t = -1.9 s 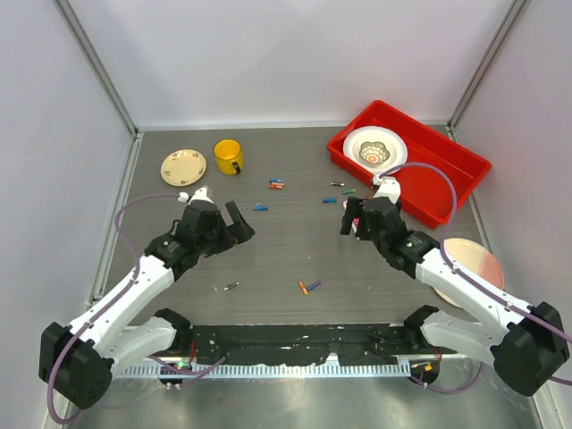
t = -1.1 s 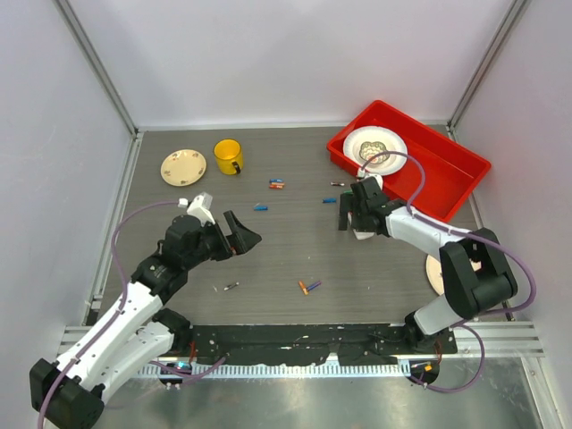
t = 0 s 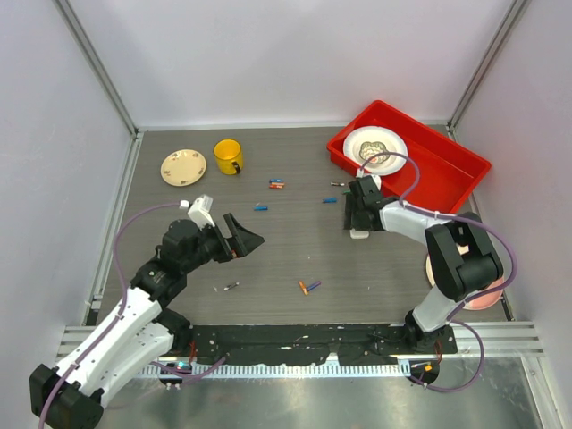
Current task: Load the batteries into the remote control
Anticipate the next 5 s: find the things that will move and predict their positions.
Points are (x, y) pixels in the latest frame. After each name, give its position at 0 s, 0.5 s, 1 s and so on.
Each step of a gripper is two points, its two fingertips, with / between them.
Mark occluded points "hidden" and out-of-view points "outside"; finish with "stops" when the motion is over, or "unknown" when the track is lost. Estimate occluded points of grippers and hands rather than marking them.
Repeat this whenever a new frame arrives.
white remote control with red keypad: (358, 218) (327, 231) (286, 242) (284, 249) (283, 251) (283, 251) (283, 251) (283, 251) (282, 250) (278, 238) (275, 231)
robot's left gripper: (241, 243)/(262, 238) (227, 243)/(249, 234) (210, 246)/(229, 234) (209, 248)/(229, 235) (210, 252)/(233, 238) (258, 236)/(289, 233) (269, 241)/(299, 243) (270, 241)/(297, 244) (278, 242)/(293, 243) (273, 212)/(287, 210) (272, 215)/(276, 215)
robot's right gripper: (350, 226)/(368, 227) (314, 238)/(333, 237) (278, 247)/(296, 250) (277, 258)/(295, 260) (275, 253)/(304, 256) (331, 242)/(363, 242) (327, 252)/(357, 248) (325, 255)/(355, 251) (327, 254)/(357, 250) (311, 248)/(339, 243) (297, 238)/(310, 236)

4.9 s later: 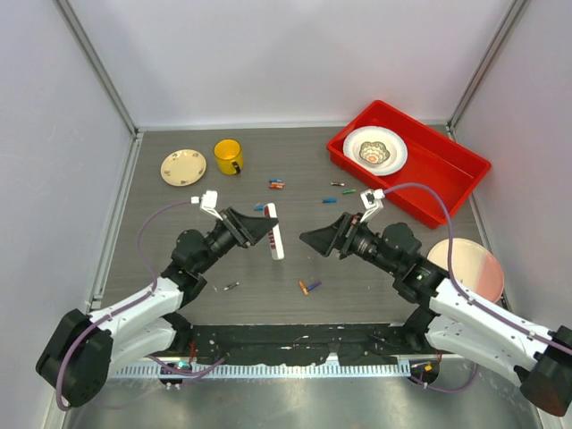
white remote control with red keypad: (274, 231) (280, 230) (280, 229) (280, 229) (290, 230) (310, 225) (311, 228) stops
robot's left gripper: (270, 219)/(276, 219) (279, 214)/(279, 216) (281, 213)/(280, 215) (281, 213)/(281, 215) (279, 210)/(282, 210) (272, 214)/(291, 210) (292, 222)/(312, 220) (304, 224)/(316, 223) (310, 231)/(312, 231) (306, 232)/(315, 231) (304, 223)/(315, 222)
robot's right gripper: (301, 236)/(315, 234) (289, 244)/(295, 239) (283, 248)/(288, 244) (275, 249)/(279, 246) (283, 249)/(292, 243) (307, 249)/(324, 240) (305, 253)/(323, 243) stops

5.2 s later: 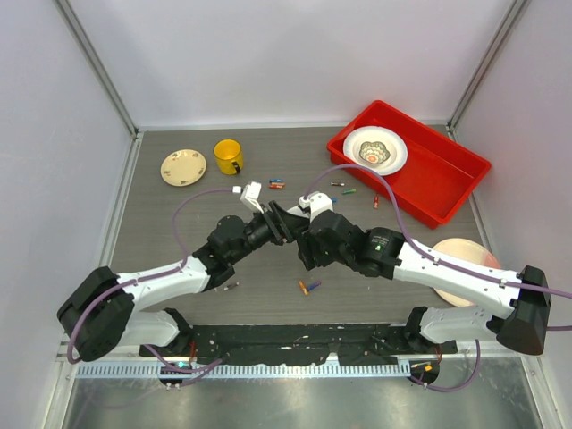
white remote control with red keypad: (308, 231) (308, 231) (298, 229) (283, 225) (273, 222) stops
robot's left gripper: (304, 221)/(314, 220) (309, 226)/(314, 226) (309, 225)/(312, 225) (288, 216)/(291, 216) (276, 212)/(279, 213) (276, 213)/(279, 214) (275, 213)/(279, 213) stops
robot's right gripper: (301, 254)/(320, 244) (301, 254)/(320, 244) (299, 255)/(322, 243) (297, 258)/(321, 250) (306, 231)/(321, 237) (294, 230)/(305, 237) (288, 231)/(297, 236) (286, 232)/(293, 235) stops

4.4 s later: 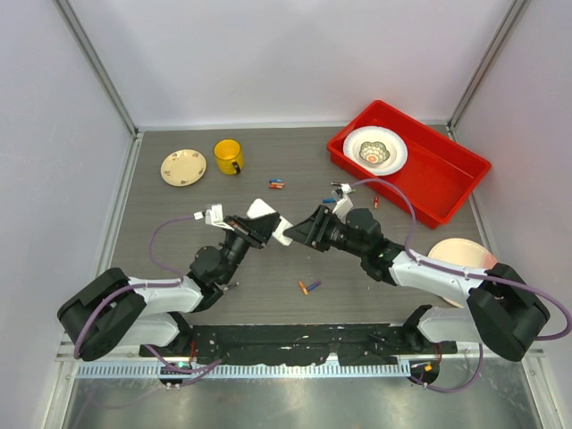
white remote control with red keypad: (271, 223) (270, 223) (269, 224) (267, 224) (257, 223) (253, 230) (252, 233) (244, 233) (247, 235) (264, 247) (265, 259)
white battery cover: (285, 235) (286, 236) (288, 237) (293, 239) (310, 242) (315, 248) (316, 252) stops
robot's left gripper: (274, 212)/(277, 212) (271, 212)/(274, 212) (270, 214)/(273, 213) (269, 214)/(272, 213) (256, 211)/(258, 211) (253, 221)/(256, 220) (253, 223)/(256, 222) (245, 222)/(248, 221) (250, 224)/(253, 223) (270, 238)/(272, 238) (276, 251)/(276, 253)
robot's right gripper: (285, 233)/(292, 236) (287, 233)/(291, 235) (288, 233)/(291, 234) (293, 237)/(293, 238) (315, 237)/(315, 237) (315, 245)/(316, 245) (318, 250)/(321, 253) (323, 241)/(334, 247) (340, 203)/(355, 206) (341, 207)/(358, 210) (331, 205)/(349, 206)

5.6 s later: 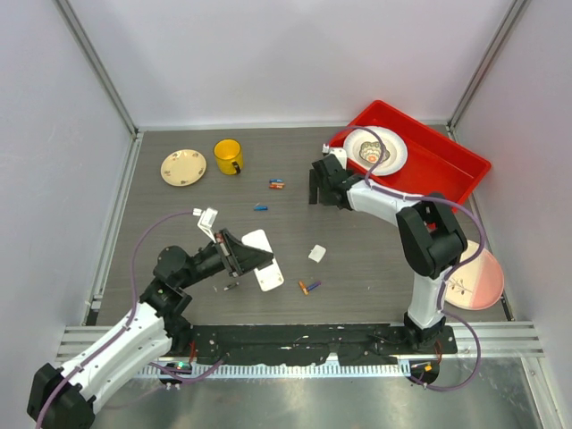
white remote control with red keypad: (263, 260) (263, 263) (263, 262) (263, 260) (259, 256) (252, 257) (250, 259) stops
robot's left gripper: (271, 251)/(272, 253) (271, 254)/(272, 255) (271, 253)/(272, 254) (271, 252)/(272, 253) (267, 247)/(268, 248) (258, 246)/(260, 247) (257, 249)/(258, 249) stops
robot's right gripper: (317, 198)/(341, 198) (318, 201)/(341, 200) (321, 201)/(339, 200) (323, 203)/(336, 203) (298, 228)/(312, 229) (290, 238)/(303, 239) (286, 239)/(302, 240) (289, 237)/(309, 236) (283, 236)/(295, 225) (286, 242)/(294, 233) (287, 241)/(293, 235)

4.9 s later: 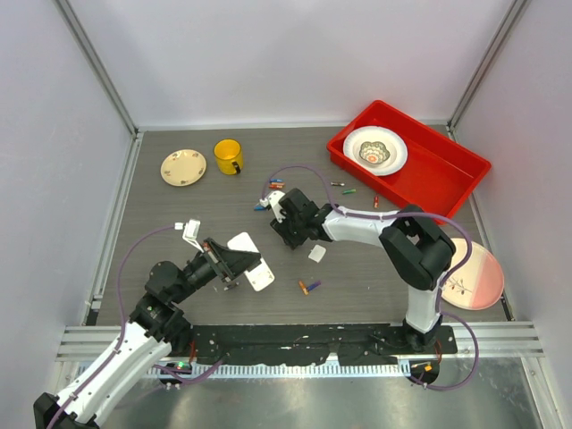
white remote control with red keypad: (251, 262) (251, 262) (260, 256) (270, 250) (278, 256) (280, 263) stops
robot's left gripper: (258, 252)/(259, 253) (258, 252)/(259, 253) (265, 249)/(267, 249) (278, 239)/(280, 238) (288, 249)/(289, 249) (292, 259)/(292, 258) stops
robot's right gripper: (287, 242)/(293, 235) (290, 237)/(291, 236) (305, 218)/(306, 218) (303, 231)/(304, 231) (278, 262)/(279, 261) (269, 276)/(270, 275) (272, 282)/(272, 281) (272, 286)/(273, 285) (271, 286)/(272, 285) stops

